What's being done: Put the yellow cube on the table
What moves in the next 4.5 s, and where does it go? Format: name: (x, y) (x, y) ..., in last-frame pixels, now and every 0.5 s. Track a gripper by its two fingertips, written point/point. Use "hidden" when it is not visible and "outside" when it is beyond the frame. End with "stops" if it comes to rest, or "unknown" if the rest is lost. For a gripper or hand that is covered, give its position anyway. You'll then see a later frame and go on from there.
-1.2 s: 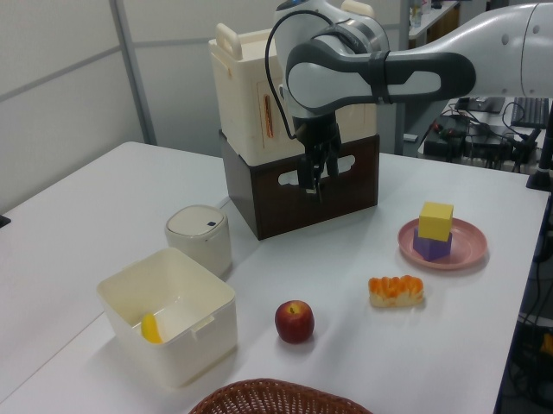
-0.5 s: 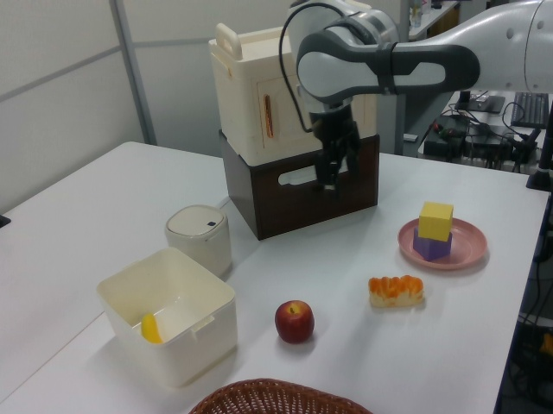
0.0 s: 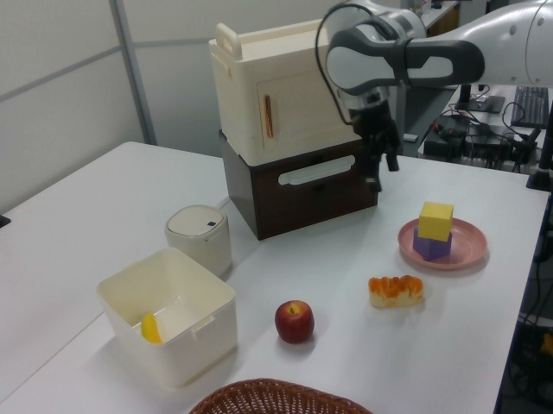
yellow cube: (435, 221) (435, 221) (437, 220) (438, 221) (437, 222) (436, 221) (428, 217) (385, 217) (313, 260) (280, 278)
gripper: (392, 171)/(375, 191) (424, 189)/(412, 208) (436, 202)/(427, 224) (439, 199)/(431, 220) (439, 198)/(432, 219) (438, 200)/(431, 222) (428, 203)/(424, 216) (390, 197)/(385, 209) (347, 199)/(326, 220) (338, 175)/(315, 196)

